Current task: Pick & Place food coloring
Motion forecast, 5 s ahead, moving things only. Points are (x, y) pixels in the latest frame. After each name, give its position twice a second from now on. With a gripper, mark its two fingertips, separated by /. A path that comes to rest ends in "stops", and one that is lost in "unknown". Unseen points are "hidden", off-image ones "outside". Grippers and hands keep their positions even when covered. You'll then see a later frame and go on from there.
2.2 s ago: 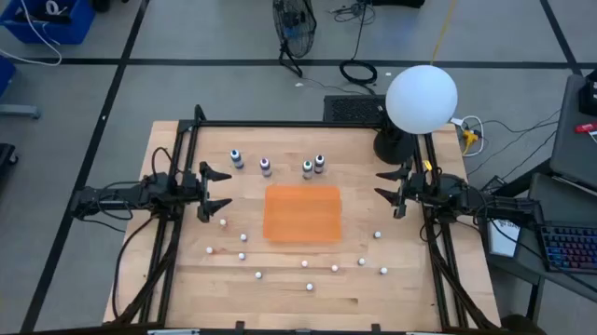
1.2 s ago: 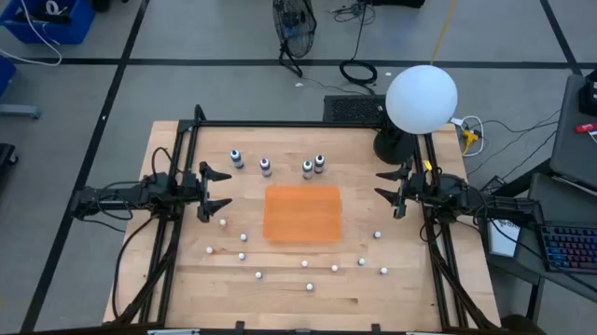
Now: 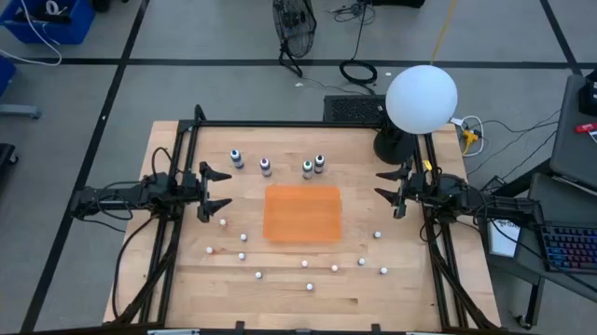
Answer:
robot's right gripper: (372, 188)/(375, 176) (372, 188)/(375, 176) (373, 190)/(374, 179) (375, 197)/(374, 189) (387, 217)/(393, 207) (375, 228)/(381, 217) (373, 233)/(380, 223) (375, 232)/(383, 223) (375, 234)/(383, 225) (376, 234)/(382, 228) (365, 227)/(366, 225)

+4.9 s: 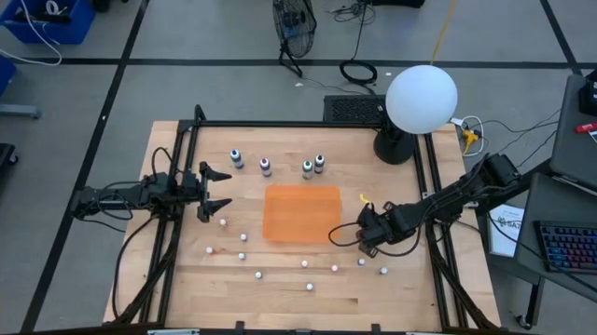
robot's right gripper: (369, 230)/(370, 227) (342, 205)/(343, 202) (314, 194)/(315, 191) (319, 215)/(319, 212) (319, 216)/(319, 212) (318, 208)/(321, 198) (374, 240)/(380, 231) (390, 266)/(397, 257) (381, 273)/(387, 265) stops

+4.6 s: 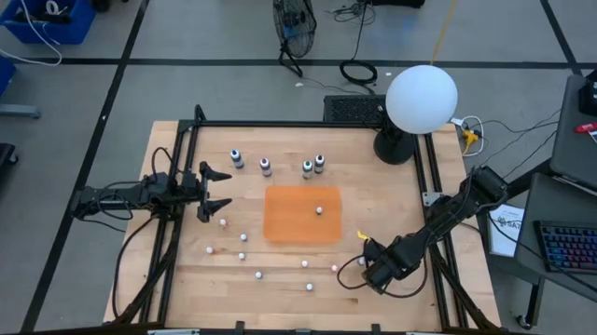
robot's right gripper: (381, 272)/(386, 264) (380, 270)/(383, 264) (376, 262)/(377, 259) (347, 219)/(348, 215) (310, 217)/(311, 213) (321, 228)/(320, 225) (320, 235)/(320, 232) (320, 236)/(319, 231) (319, 237)/(319, 227) (340, 240)/(343, 231) (362, 260)/(366, 251)

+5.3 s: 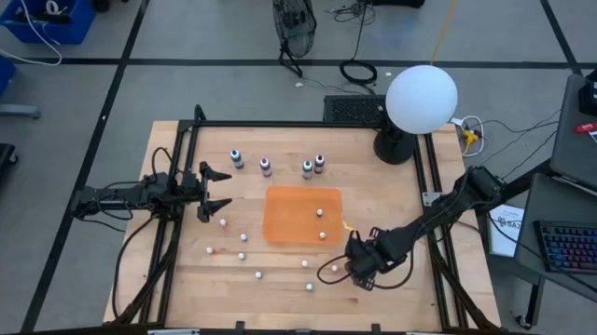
robot's right gripper: (361, 267)/(364, 258) (356, 266)/(358, 257) (354, 266)/(357, 257) (351, 262)/(354, 253) (355, 262)/(358, 253) (358, 260)/(361, 252) (357, 258)/(357, 255) (331, 228)/(331, 224) (322, 198)/(322, 195) (326, 207)/(327, 204) (331, 211)/(331, 208)

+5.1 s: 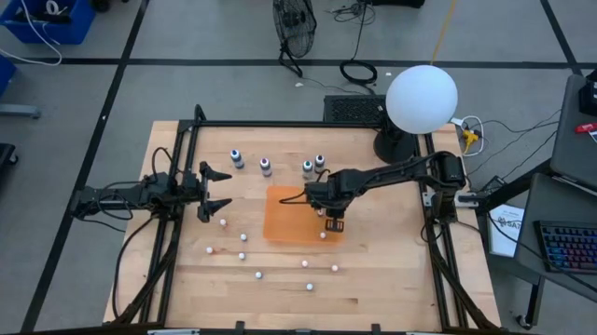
robot's right gripper: (331, 211)/(332, 208) (328, 215)/(330, 205) (331, 263)/(330, 251) (332, 268)/(330, 257) (336, 271)/(335, 260) (346, 265)/(344, 254) (349, 266)/(348, 256) (366, 261)/(370, 251) (373, 252)/(373, 242) (365, 256)/(362, 246) (358, 263)/(354, 253)

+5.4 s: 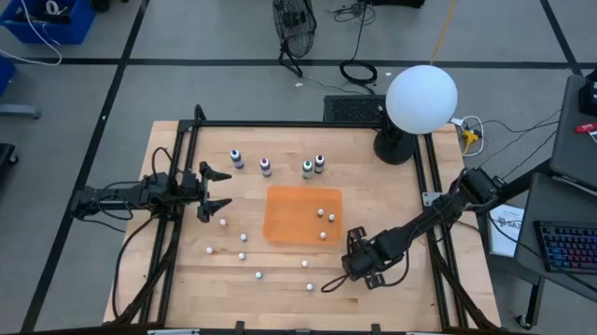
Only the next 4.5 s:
orange food coloring bottle: hidden hidden hidden (344, 257) (341, 257) (333, 249) (331, 244) (328, 239) stops
robot's left gripper: (233, 177)/(233, 200) (233, 177)/(233, 200) (233, 177)/(233, 200) (233, 177)/(233, 200) (232, 175)/(232, 199) (246, 184)/(245, 206) (314, 212)/(314, 238) (331, 218)/(331, 245) (331, 225)/(331, 244) (332, 229)/(331, 237)
robot's right gripper: (356, 266)/(352, 256) (356, 266)/(352, 256) (354, 262)/(353, 259) (342, 258)/(342, 255) (339, 257)/(338, 254) (330, 250)/(329, 246) (327, 235)/(327, 232) stops

